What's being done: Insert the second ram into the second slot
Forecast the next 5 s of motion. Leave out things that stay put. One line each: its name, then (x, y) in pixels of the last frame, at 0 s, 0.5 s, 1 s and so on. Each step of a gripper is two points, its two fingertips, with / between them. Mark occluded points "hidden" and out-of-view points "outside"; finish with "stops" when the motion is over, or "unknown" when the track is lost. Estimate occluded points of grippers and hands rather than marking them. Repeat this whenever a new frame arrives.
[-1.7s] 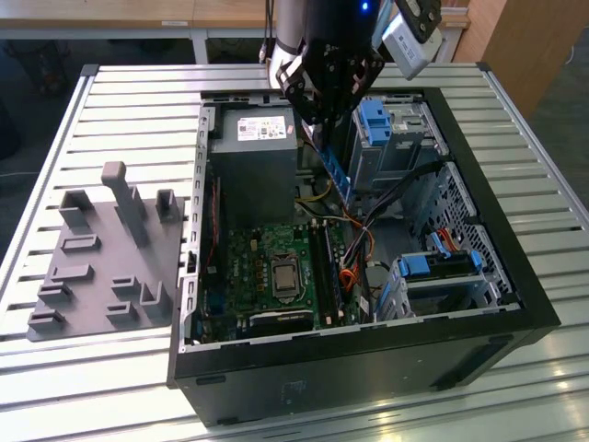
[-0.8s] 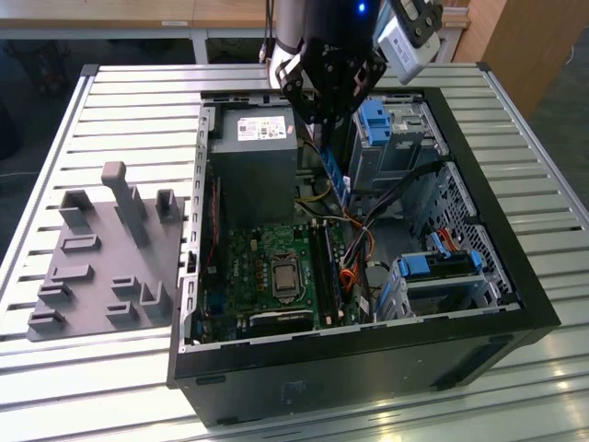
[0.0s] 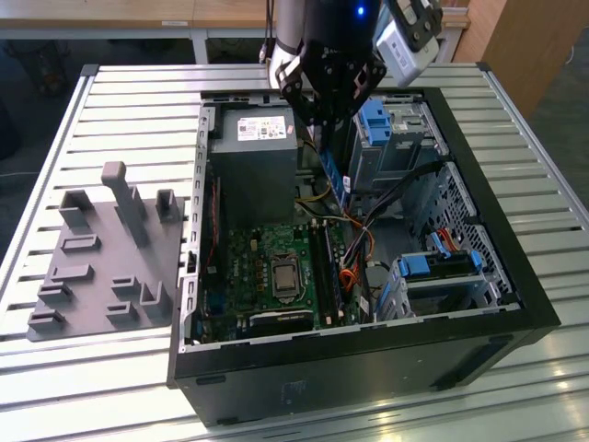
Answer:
black robot gripper: (321, 153)/(326, 151) (321, 153)/(326, 152) (321, 154)/(326, 153) (321, 154)/(326, 153) (321, 155)/(326, 154) (321, 155)/(326, 155) (321, 157)/(326, 156) (321, 159)/(326, 158) (321, 161)/(326, 160) stops

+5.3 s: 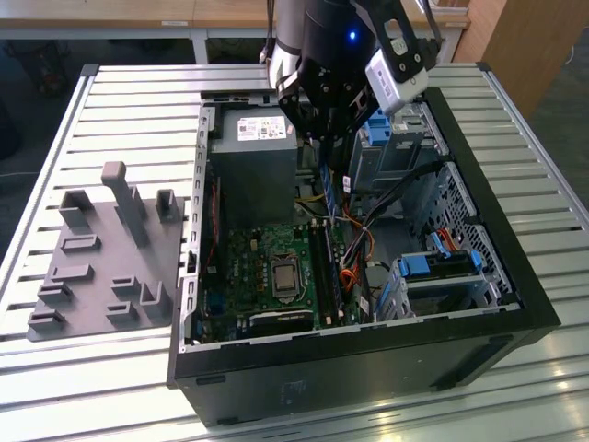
blue RAM stick: (325, 171) (325, 175) (326, 179) (326, 181) (326, 182) (326, 185) (326, 189) (326, 192) (325, 195) (325, 198) (325, 201)
black robot gripper: (321, 166)/(327, 165) (322, 170)/(327, 169) (322, 173)/(328, 172) (322, 175)/(328, 174) (322, 177)/(328, 176) (322, 180)/(328, 179) (322, 183)/(328, 182) (322, 186)/(328, 185) (322, 189)/(327, 188) (321, 192)/(327, 191) (321, 194)/(327, 193)

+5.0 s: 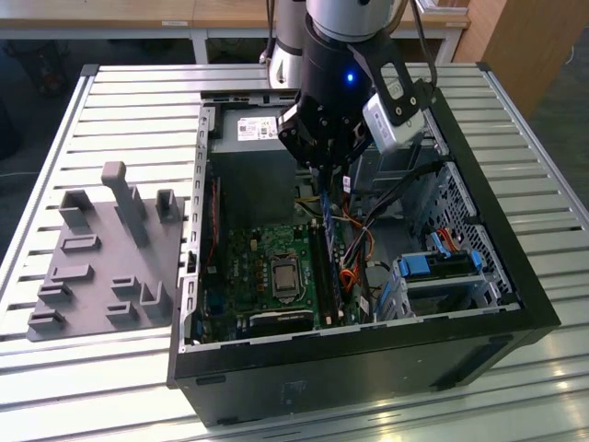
blue RAM stick: (325, 201) (324, 204) (324, 206) (324, 209) (324, 211) (324, 214) (324, 216) (323, 218) stops
black robot gripper: (321, 194)/(327, 193) (321, 197)/(326, 196) (320, 200)/(326, 199) (320, 202)/(326, 201) (320, 205)/(326, 204) (320, 207)/(325, 206) (320, 209)/(325, 209) (320, 211)/(325, 211) stops

